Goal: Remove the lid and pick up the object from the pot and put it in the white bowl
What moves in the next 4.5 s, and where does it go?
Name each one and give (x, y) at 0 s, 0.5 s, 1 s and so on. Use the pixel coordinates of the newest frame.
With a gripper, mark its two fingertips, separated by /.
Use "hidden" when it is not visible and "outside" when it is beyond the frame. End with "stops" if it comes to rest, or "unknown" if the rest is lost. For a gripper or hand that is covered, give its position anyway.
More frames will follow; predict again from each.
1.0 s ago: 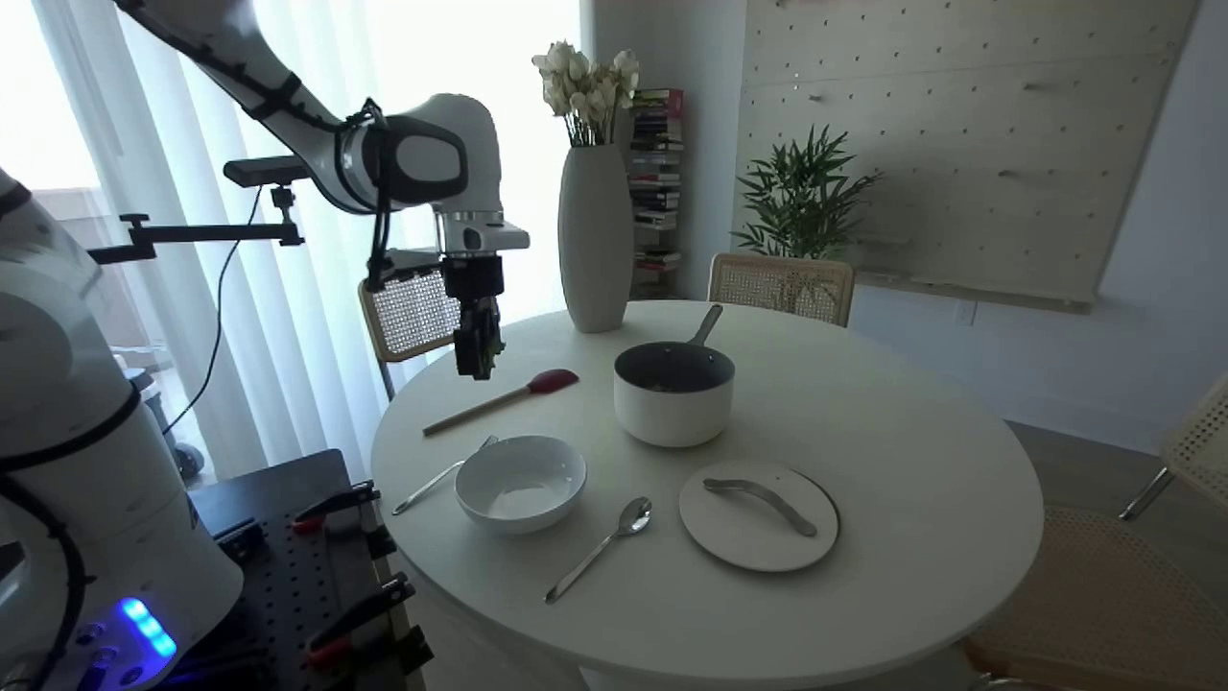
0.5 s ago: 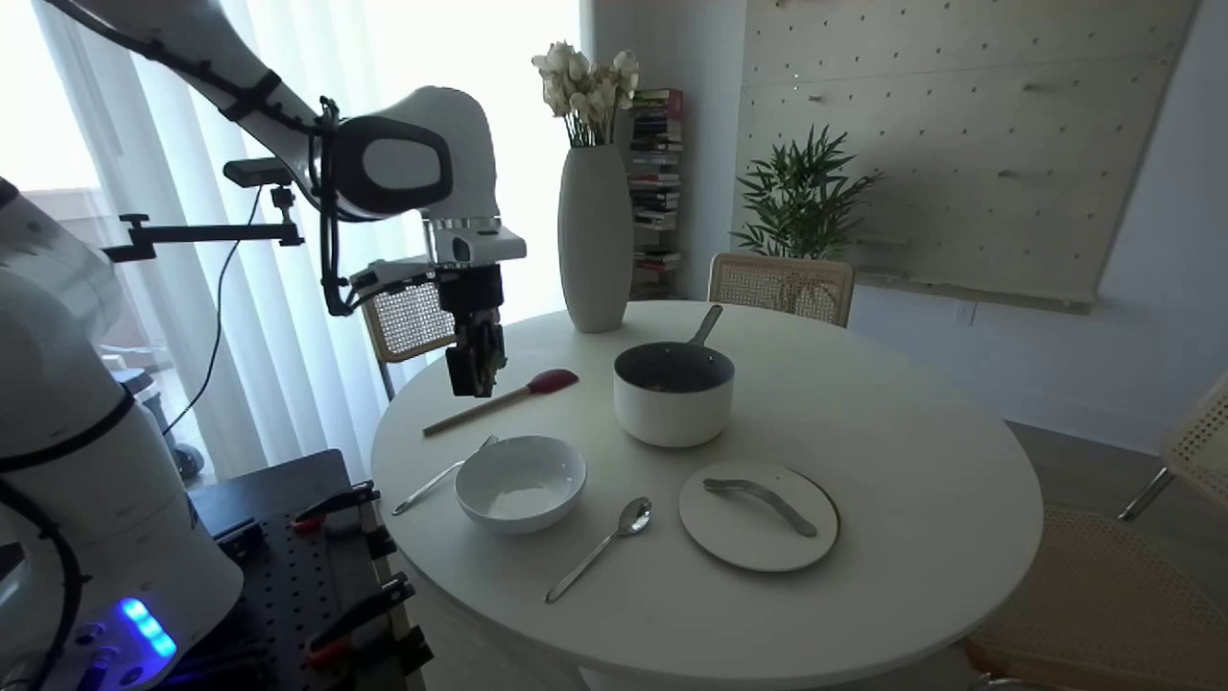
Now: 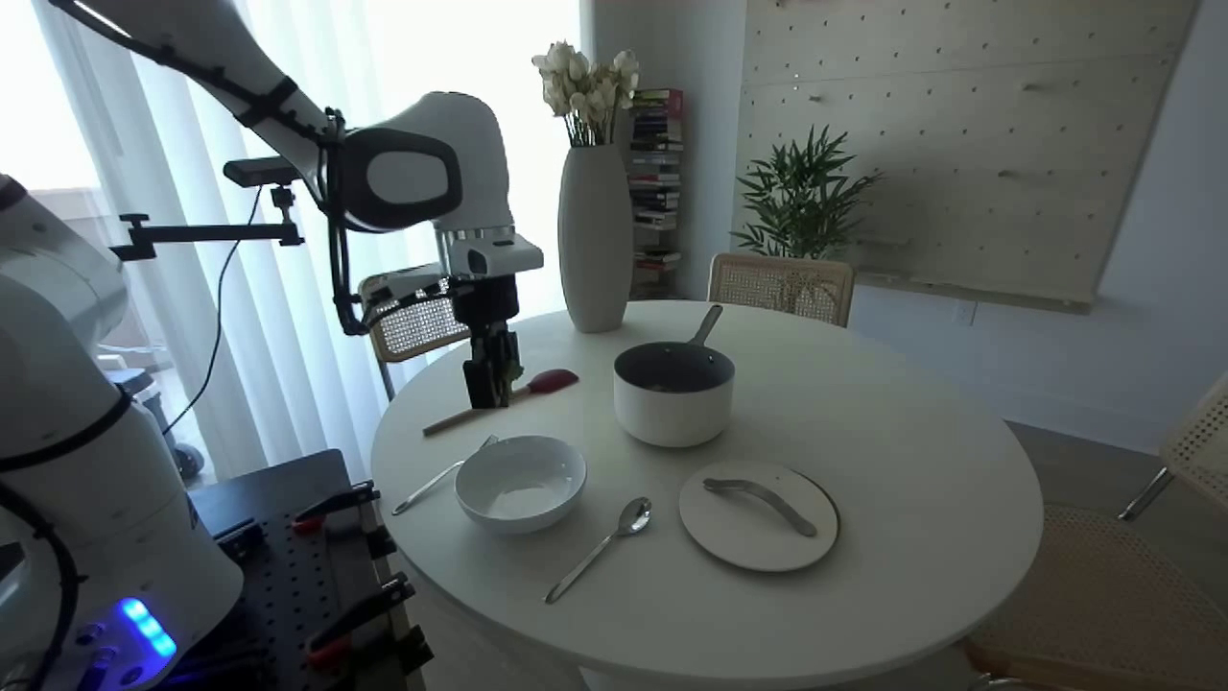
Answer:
green broccoli floret: (501, 386) (499, 401) (497, 416) (500, 422) (508, 477) (520, 492) (532, 489) stops
gripper: (504, 416)/(504, 416) (501, 441)/(501, 441) (495, 457)/(495, 457) (499, 457)/(499, 456) (496, 465)/(504, 446) (493, 464)/(506, 434) (498, 452)/(510, 423) (502, 428)/(511, 399) (503, 403)/(511, 375) (509, 375)/(516, 348)

